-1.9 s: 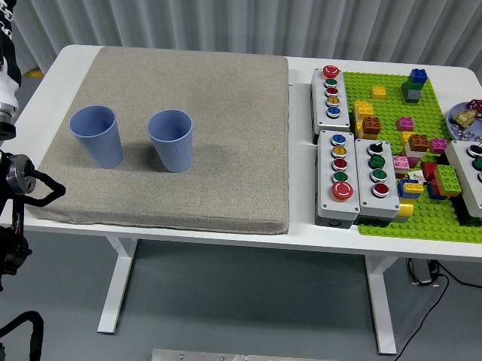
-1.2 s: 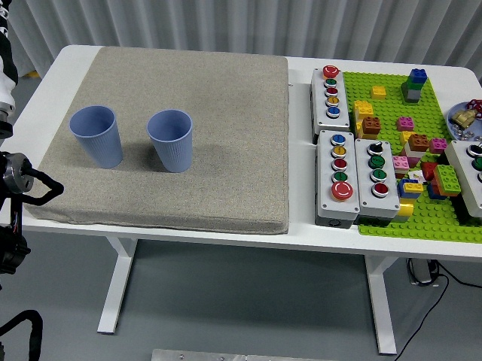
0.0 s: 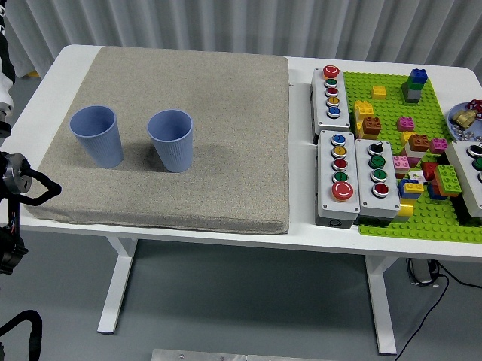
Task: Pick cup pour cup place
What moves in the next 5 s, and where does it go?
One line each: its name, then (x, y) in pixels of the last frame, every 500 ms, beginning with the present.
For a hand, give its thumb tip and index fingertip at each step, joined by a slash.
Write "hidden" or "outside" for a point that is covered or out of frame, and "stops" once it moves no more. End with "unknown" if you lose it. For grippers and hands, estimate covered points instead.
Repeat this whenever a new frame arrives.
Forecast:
white five-fingered robot hand: outside outside (51, 8)/(5, 0) (67, 47)/(10, 6) (72, 84)/(20, 38) (77, 111)/(30, 66) (84, 131)/(43, 90) (94, 144)/(58, 109) (105, 150)/(72, 119) (114, 152)/(79, 122) (116, 155)/(82, 125)

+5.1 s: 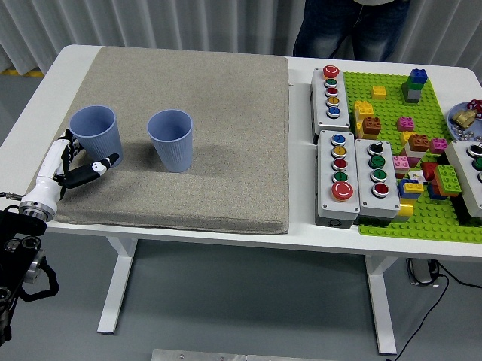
blue ribbed plastic cup: (97, 136) (99, 135) (100, 134) (102, 133) (97, 134) (98, 131) (96, 117) (118, 101) (134, 93) (127, 96) (125, 96)
white five-fingered robot hand: (117, 156)/(82, 125) (123, 153)/(90, 123) (125, 149)/(92, 122) (127, 142)/(95, 118) (118, 138)/(92, 120) (120, 135)/(92, 116) (120, 125)/(91, 101) (137, 120)/(113, 74) (149, 117)/(132, 59) (140, 119)/(127, 63) (136, 120)/(127, 63)

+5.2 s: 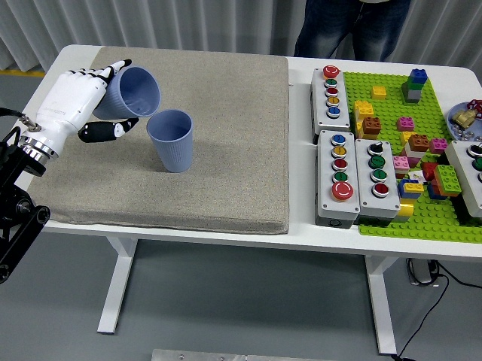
blue ribbed plastic cup: (127, 94) (129, 97) (135, 102) (136, 101) (137, 100) (140, 102) (139, 99) (140, 100) (136, 99) (136, 96) (137, 94)
white five-fingered robot hand: (138, 119)/(130, 61) (137, 122)/(135, 65) (142, 127)/(144, 70) (142, 125)/(145, 69) (141, 123)/(148, 67) (142, 124)/(152, 70) (142, 122)/(151, 67) (142, 122)/(152, 68) (139, 120)/(149, 67) (138, 117)/(149, 63) (137, 114)/(150, 60)

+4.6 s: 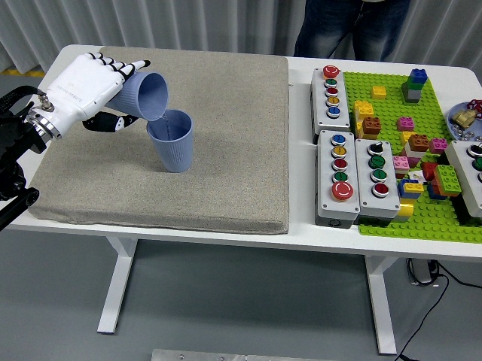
blue ribbed plastic cup: (136, 96) (137, 93) (137, 91) (138, 93) (139, 92) (139, 90) (139, 89) (140, 88) (140, 88) (136, 88) (124, 85)
white five-fingered robot hand: (138, 116)/(149, 62) (137, 114)/(150, 60) (137, 112)/(151, 58) (137, 114)/(152, 61) (138, 112)/(152, 59) (138, 111)/(151, 57) (138, 110)/(152, 55) (139, 110)/(152, 55) (140, 110)/(151, 55) (137, 109)/(146, 54) (131, 106)/(127, 54)

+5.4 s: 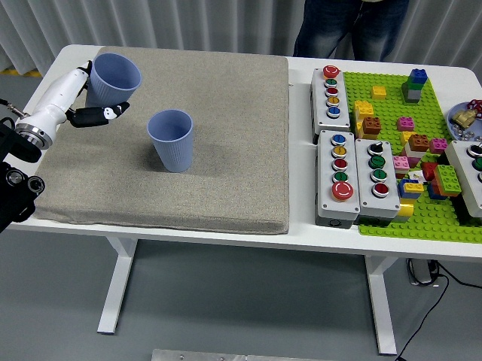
blue ribbed plastic cup: (112, 83) (113, 116) (113, 117) (105, 131) (104, 128) (107, 130) (110, 134) (110, 139) (107, 141) (109, 143) (111, 145)
white five-fingered robot hand: (128, 104)/(102, 57) (133, 119)/(108, 98) (134, 123)/(108, 101) (126, 134)/(99, 116) (126, 131)/(98, 113) (130, 133)/(101, 115) (133, 136)/(104, 116) (133, 137)/(103, 117) (131, 141)/(100, 120) (133, 145)/(102, 123) (135, 148)/(102, 124)

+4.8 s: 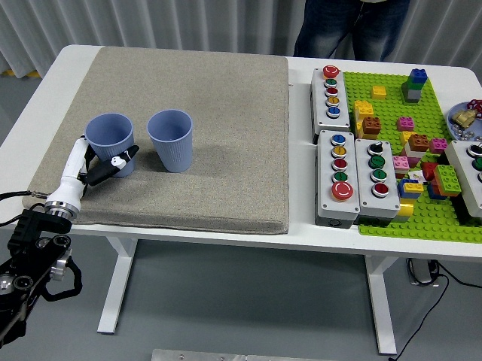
white five-fingered robot hand: (138, 147)/(105, 124) (131, 149)/(97, 123) (132, 153)/(95, 124) (109, 150)/(74, 120) (79, 132)/(38, 99) (63, 80)/(21, 43) outside outside outside outside outside

